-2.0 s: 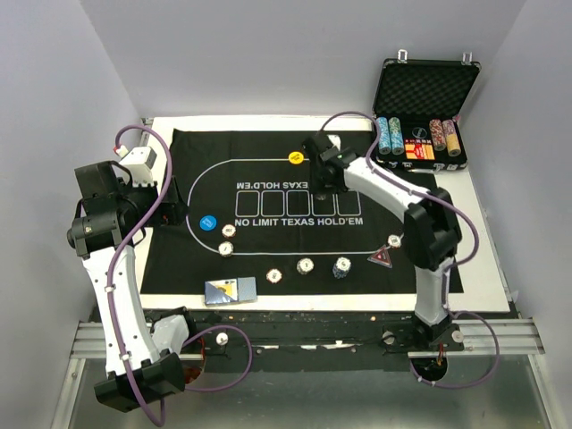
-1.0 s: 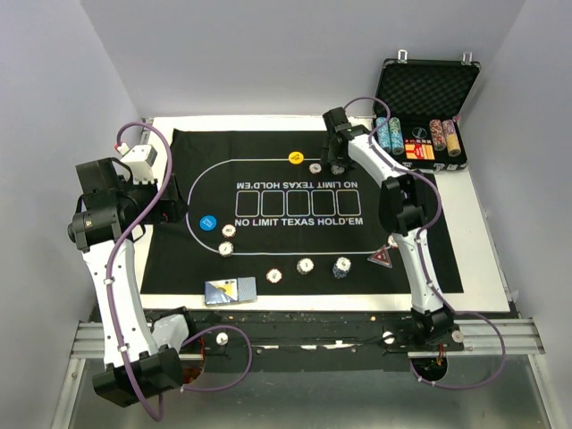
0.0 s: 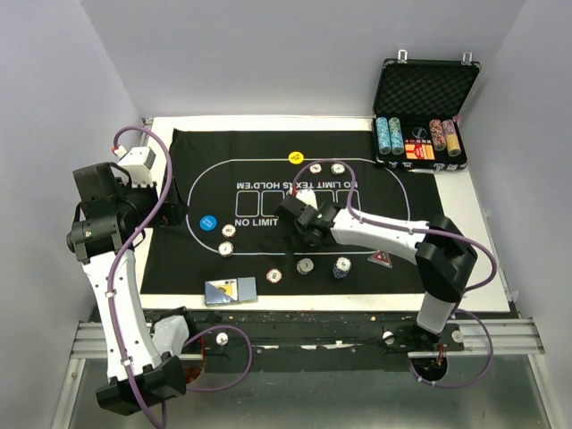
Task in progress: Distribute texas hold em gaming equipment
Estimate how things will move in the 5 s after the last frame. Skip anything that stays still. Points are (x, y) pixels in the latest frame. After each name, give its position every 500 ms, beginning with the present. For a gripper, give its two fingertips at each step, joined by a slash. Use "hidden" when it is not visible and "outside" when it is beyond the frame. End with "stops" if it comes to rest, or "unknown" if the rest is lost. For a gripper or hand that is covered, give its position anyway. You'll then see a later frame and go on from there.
grey and white poker chip stack: (305, 265) (305, 265) (305, 265) (305, 265) (305, 265) (306, 266) (321, 259) (354, 239) (370, 239) (370, 243) (371, 245)
right gripper: (290, 254)/(316, 254) (287, 267)/(316, 267) (289, 270)/(316, 269) (292, 269)/(315, 269) (294, 269)/(315, 269) (297, 269)/(316, 269) (312, 261)/(330, 262) (345, 240)/(363, 241) (360, 238)/(380, 239) (359, 240)/(382, 243) (350, 239)/(375, 243)

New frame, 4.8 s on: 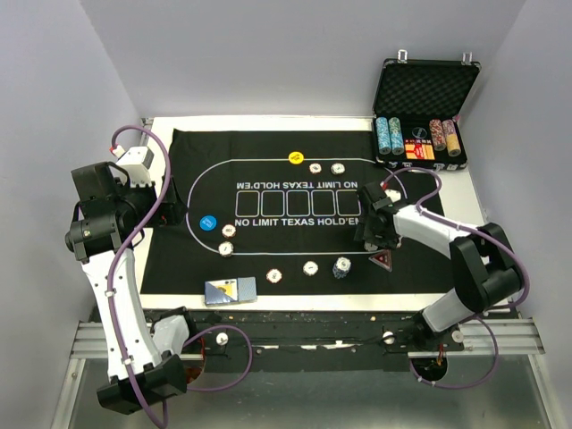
blue and white poker chip stack: (343, 265) (343, 265) (343, 265) (343, 265) (343, 265) (343, 265) (343, 265) (343, 265) hidden hidden (245, 231)
right gripper: (358, 241)/(383, 245) (336, 236)/(362, 239) (325, 251)/(353, 252) (326, 265)/(353, 263) (329, 269)/(352, 266) (331, 268)/(351, 266) (332, 268)/(350, 266) (332, 268)/(350, 266) (327, 250)/(344, 249) (282, 238)/(300, 236) (236, 231)/(253, 229)

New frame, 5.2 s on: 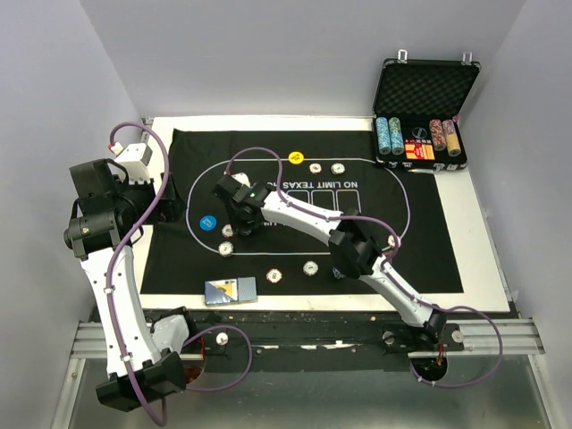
blue and white poker chip stack: (341, 267) (341, 267) (341, 267) (341, 267) hidden hidden hidden hidden hidden (323, 181) (324, 181)
right gripper: (236, 231)/(254, 229) (270, 235)/(292, 233) (305, 246)/(329, 244) (328, 266)/(352, 266) (331, 273)/(352, 271) (332, 272)/(350, 270) (332, 271)/(350, 269) (334, 255)/(352, 254) (322, 212)/(340, 210) (314, 183)/(332, 181) (315, 183)/(338, 182)

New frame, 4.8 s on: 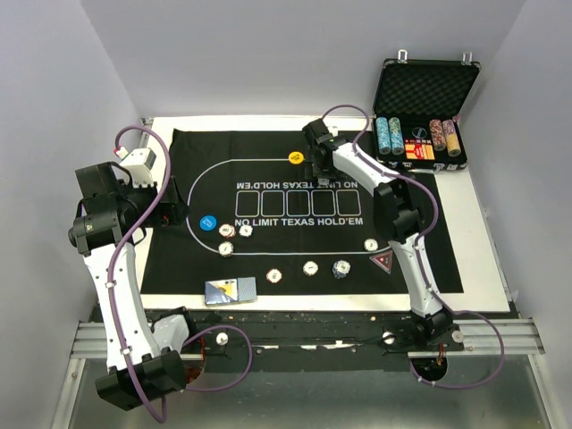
right gripper: (312, 181)/(335, 180) (320, 186)/(343, 186) (333, 254)/(357, 253) (325, 269)/(352, 267) (329, 273)/(351, 271) (331, 274)/(351, 273) (332, 267)/(352, 265) (333, 270)/(351, 268) (330, 272)/(350, 270) (331, 272)/(350, 270) (338, 272)/(356, 269)

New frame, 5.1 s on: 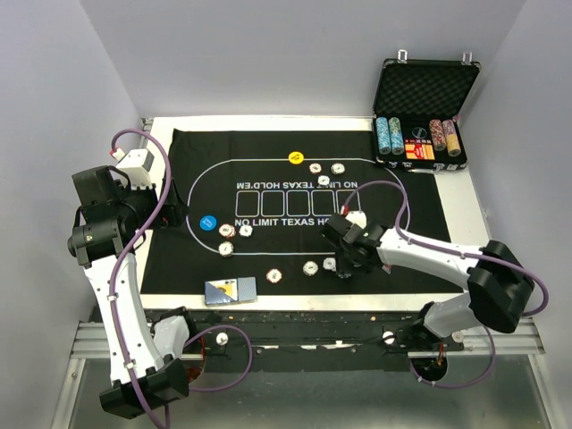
blue and yellow playing card box: (231, 290) (231, 290) (231, 290) (231, 290) (231, 290) (231, 290) (231, 290) (231, 290) (231, 290) (231, 288) (236, 273)
left gripper: (179, 225)/(186, 211) (179, 225)/(186, 211) (179, 226)/(186, 212) (179, 227)/(186, 213) (187, 262)/(196, 244) (193, 300)/(208, 272) (203, 307)/(218, 274) (213, 308)/(223, 275) (219, 306)/(224, 277) (221, 302)/(224, 276) (227, 287)/(229, 262)
right gripper: (340, 272)/(357, 269) (374, 232)/(392, 232) (378, 223)/(396, 226) (374, 212)/(399, 218) (353, 206)/(375, 213) (325, 221)/(338, 224) (318, 224)/(329, 226) (317, 223)/(328, 225) (317, 221)/(328, 223) (315, 219)/(326, 222) (300, 230)/(312, 236)

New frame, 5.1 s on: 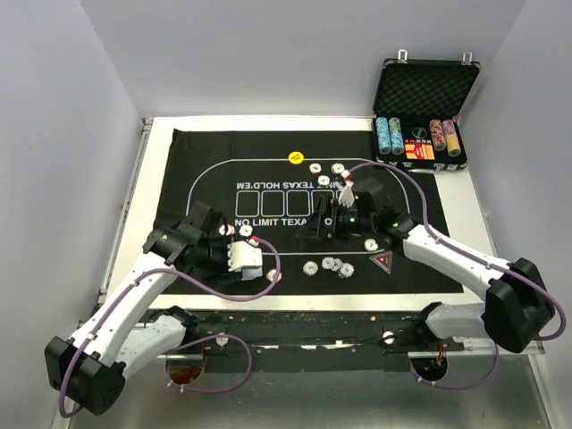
blue and yellow playing card box: (238, 270) (246, 243) (249, 243) (251, 242) (253, 241) (254, 238) (262, 229) (262, 231) (259, 233) (256, 235) (254, 235)
left gripper: (229, 283)/(231, 258) (238, 256)/(238, 231) (240, 255)/(240, 231) (241, 255)/(241, 230) (242, 254)/(242, 230) (244, 249)/(241, 225) (231, 255)/(229, 222) (230, 260)/(228, 226) stops
right gripper: (297, 233)/(308, 240) (274, 226)/(279, 243) (268, 225)/(272, 244) (261, 228)/(264, 246) (261, 229)/(264, 245) (257, 231)/(263, 241) (267, 226)/(273, 234) (266, 228)/(272, 236) (262, 229)/(269, 237) (259, 230)/(266, 239) (256, 230)/(264, 239)

